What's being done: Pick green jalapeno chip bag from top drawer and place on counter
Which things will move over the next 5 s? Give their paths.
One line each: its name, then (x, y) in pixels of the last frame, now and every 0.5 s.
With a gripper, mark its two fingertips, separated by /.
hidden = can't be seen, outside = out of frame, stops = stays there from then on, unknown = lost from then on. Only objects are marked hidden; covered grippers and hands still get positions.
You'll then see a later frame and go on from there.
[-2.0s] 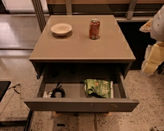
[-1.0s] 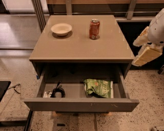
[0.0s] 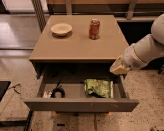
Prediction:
robot gripper: (110, 69)/(110, 71) (109, 70)/(109, 73) (105, 75)/(106, 78) (100, 78)/(101, 80) (95, 80)/(96, 83) (94, 77)/(93, 87) (94, 77)/(93, 87) (94, 74)/(92, 91) (93, 75)/(91, 93) (93, 77)/(91, 95) (91, 81)/(90, 92)

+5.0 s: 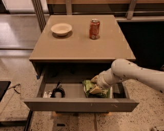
green jalapeno chip bag: (97, 89) (97, 89) (97, 88) (96, 88) (97, 84) (97, 78) (98, 73) (98, 59) (98, 57) (98, 54) (97, 46)
robot gripper: (91, 81)/(90, 92) (91, 83)/(91, 90) (91, 83)/(91, 88) (91, 82)/(91, 87) (91, 77)/(91, 82) (91, 71)/(90, 76) (91, 65)/(90, 70) (90, 50)/(90, 56) (91, 48)/(90, 54) (91, 45)/(90, 51) (90, 37)/(90, 43)

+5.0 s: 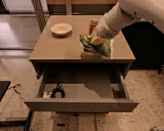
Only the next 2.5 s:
green jalapeno chip bag: (97, 46) (95, 42) (93, 42) (92, 45) stops
robot gripper: (90, 37)/(90, 43) (89, 34)/(89, 39) (88, 34)/(87, 39) (87, 36)/(86, 42) (87, 36)/(86, 42) (86, 35)/(85, 45)

